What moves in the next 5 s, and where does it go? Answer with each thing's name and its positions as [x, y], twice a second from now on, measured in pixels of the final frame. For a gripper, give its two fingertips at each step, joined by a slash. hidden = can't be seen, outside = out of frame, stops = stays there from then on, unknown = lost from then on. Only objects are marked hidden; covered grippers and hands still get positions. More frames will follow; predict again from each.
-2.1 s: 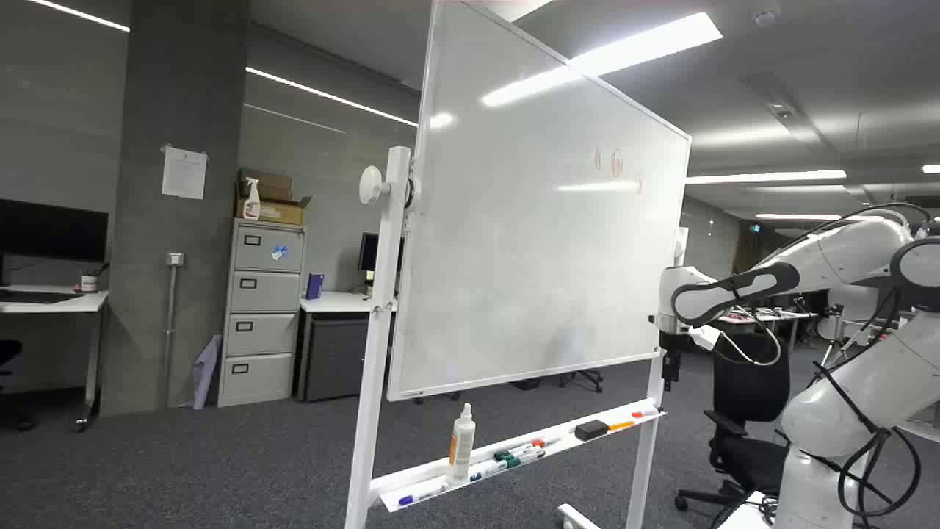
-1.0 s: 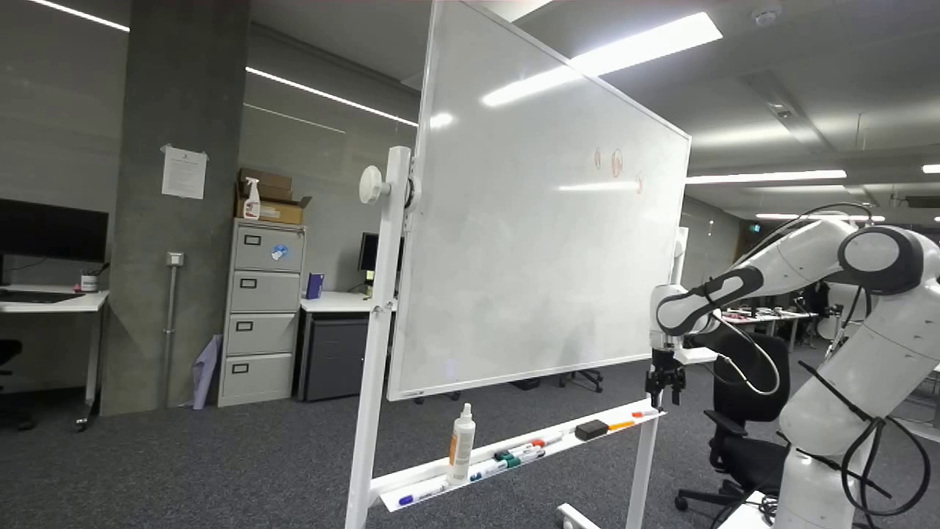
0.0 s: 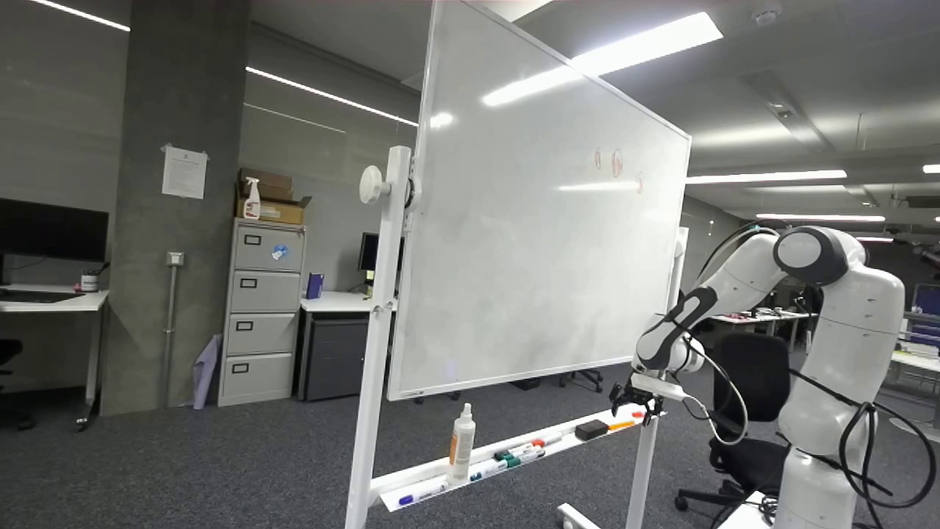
gripper: [642, 424]/[615, 416] [642, 428]/[613, 419] [639, 434]/[610, 422] [622, 435]/[596, 420] [613, 442]/[589, 425] [611, 435]/[588, 418] [606, 431]/[583, 413] [600, 429]/[583, 416] stops

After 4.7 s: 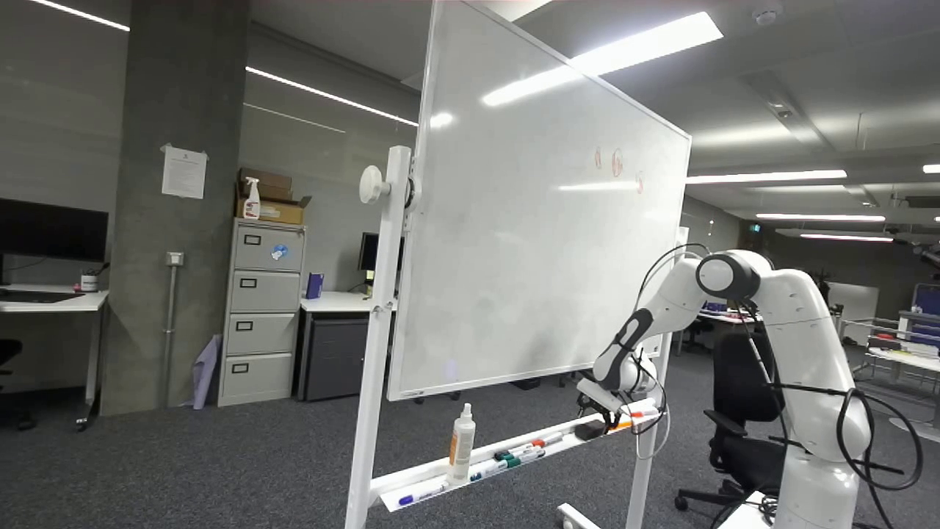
black whiteboard eraser: [592, 431] [592, 431] [591, 431] [591, 431] [605, 430] [632, 428] [648, 419] [655, 393] [655, 362] [653, 338] [651, 320]
gripper: [603, 433]/[581, 417] [601, 436]/[580, 421] [597, 435]/[584, 425] [597, 434]/[584, 426] [613, 434]/[597, 427] [646, 430]/[628, 428] [660, 421]/[641, 420] [663, 391]/[644, 390] [663, 360]/[647, 362] [658, 327]/[644, 332] [657, 309]/[645, 316]

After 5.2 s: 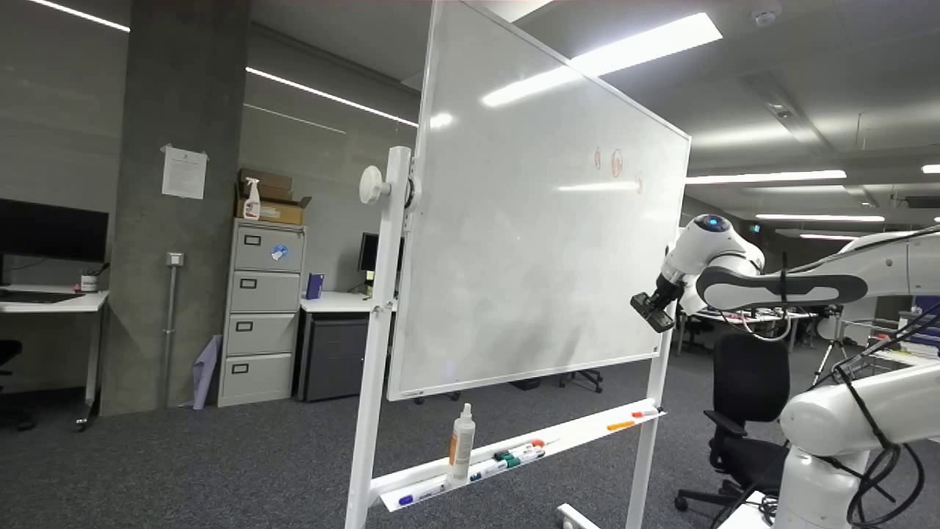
black whiteboard eraser: [651, 313] [650, 308] [645, 274] [638, 222] [639, 176] [639, 176] [639, 176] [629, 177] [617, 162] [607, 157] [600, 155]
gripper: [657, 309]/[645, 316] [657, 309]/[644, 316] [651, 272]/[638, 276] [641, 219]/[629, 222] [644, 177]/[632, 179] [645, 175]/[633, 177] [644, 176]/[632, 178] [634, 177]/[622, 178] [621, 163]/[610, 164] [613, 157]/[602, 159] [603, 156]/[592, 157]

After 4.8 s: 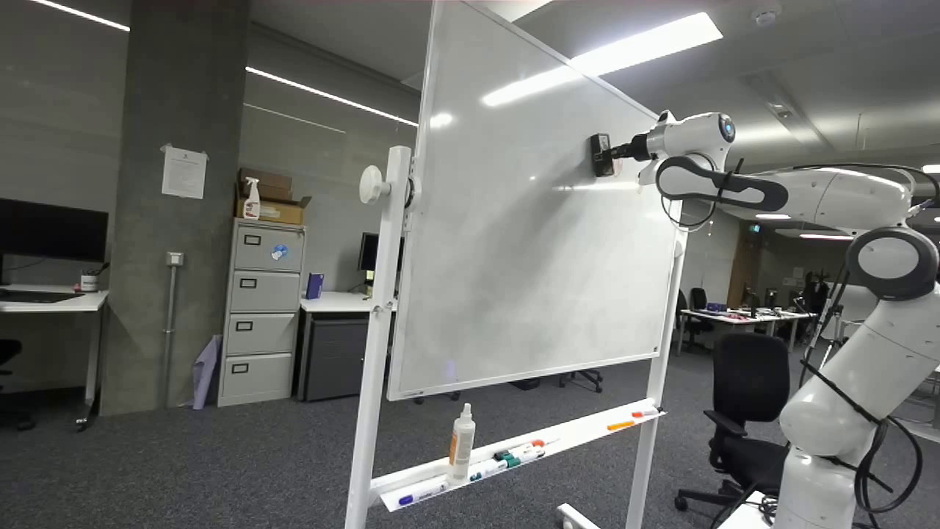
black whiteboard eraser: [601, 154] [600, 155] [605, 157] [605, 157] [593, 156] [586, 154] [601, 156] [625, 168] [632, 175] [617, 165] [607, 158]
gripper: [607, 155]/[596, 157] [603, 156]/[592, 158] [611, 157]/[599, 159] [614, 159]/[603, 160] [596, 155]/[586, 157] [588, 155]/[578, 157] [606, 157]/[595, 158] [632, 171]/[621, 170] [638, 177]/[627, 175] [625, 168]/[614, 166] [606, 159]/[596, 158]

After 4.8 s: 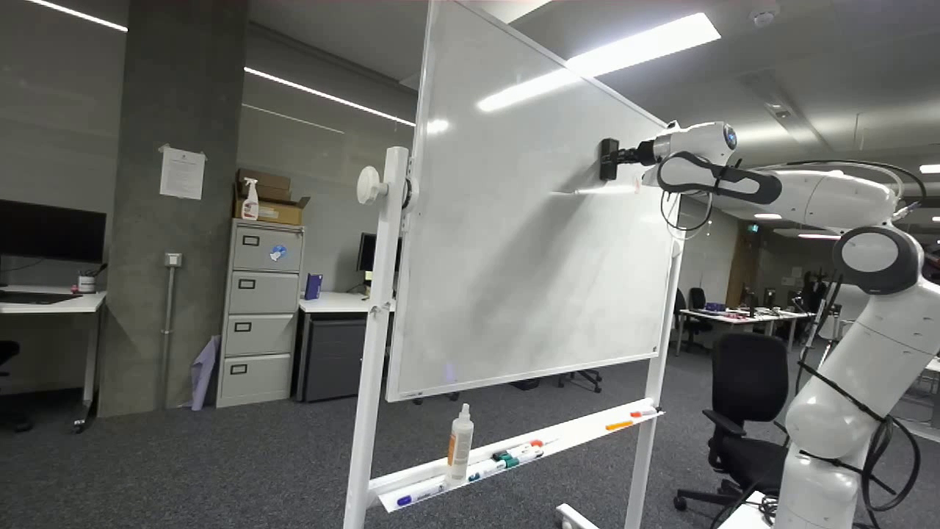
black whiteboard eraser: [608, 159] [605, 157] [613, 165] [637, 189] [647, 198] [638, 185] [629, 173] [632, 173] [640, 182] [646, 191] [648, 196]
gripper: [613, 161]/[603, 160] [604, 158]/[595, 157] [620, 164]/[610, 162] [649, 192]/[639, 188] [660, 208]/[650, 203] [649, 189]/[639, 183] [632, 172]/[624, 168] [632, 172]/[625, 167] [648, 189]/[640, 184] [654, 200]/[646, 195] [654, 200]/[645, 195]

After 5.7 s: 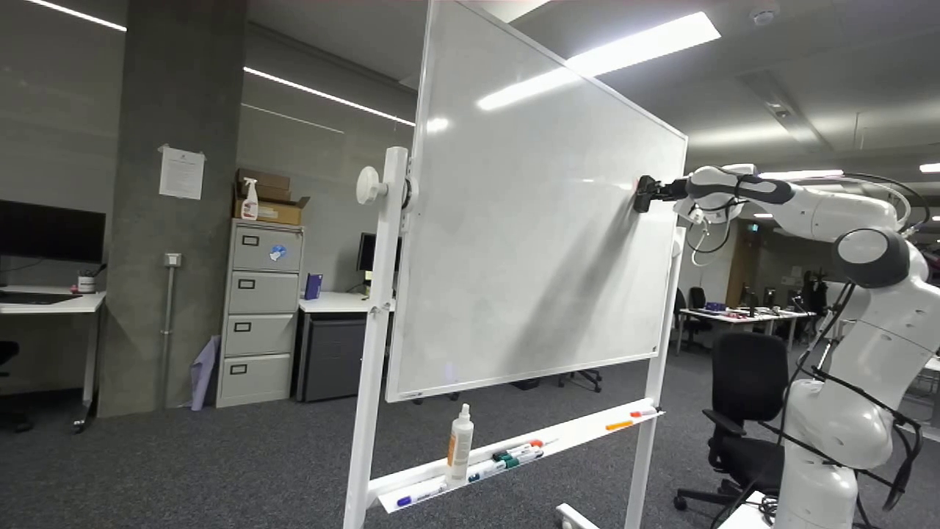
black whiteboard eraser: [643, 194] [637, 184] [628, 176] [612, 178] [602, 200] [617, 237] [652, 268] [662, 299] [665, 325] [656, 337] [647, 348]
gripper: [648, 197]/[640, 193] [640, 188]/[632, 184] [633, 180]/[625, 176] [619, 177]/[612, 176] [603, 201]/[598, 204] [617, 237]/[616, 241] [651, 270]/[657, 273] [665, 289]/[669, 297] [669, 326]/[672, 334] [668, 327]/[671, 334] [646, 342]/[653, 350]

